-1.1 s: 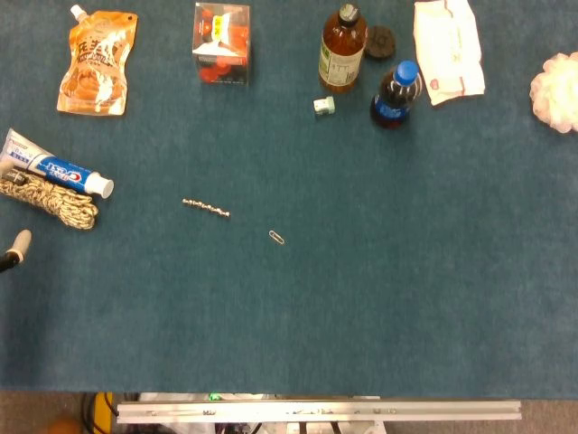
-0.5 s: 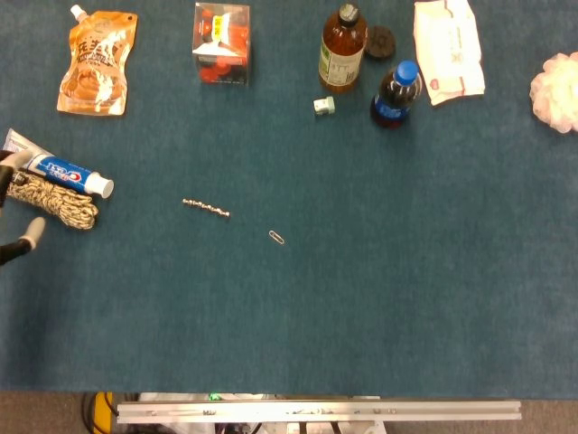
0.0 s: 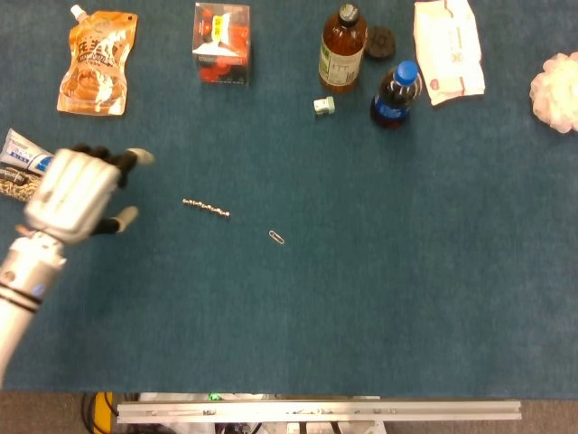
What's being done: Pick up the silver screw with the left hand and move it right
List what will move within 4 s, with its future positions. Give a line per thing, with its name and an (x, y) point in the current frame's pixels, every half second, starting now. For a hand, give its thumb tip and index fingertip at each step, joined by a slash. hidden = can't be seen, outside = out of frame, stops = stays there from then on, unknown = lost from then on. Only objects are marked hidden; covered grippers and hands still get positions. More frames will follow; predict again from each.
silver screw: (206, 208) (206, 208) (206, 208) (206, 208) (205, 208) (206, 210) (212, 217) (227, 224) (246, 225)
left robot hand: (134, 212)/(150, 158) (179, 212)/(182, 192) (188, 211)/(193, 189) (190, 209)/(193, 194) (192, 207)/(193, 199) (193, 208)/(194, 201) (201, 216)/(202, 208) (222, 227)/(223, 218) (241, 229)/(242, 221)

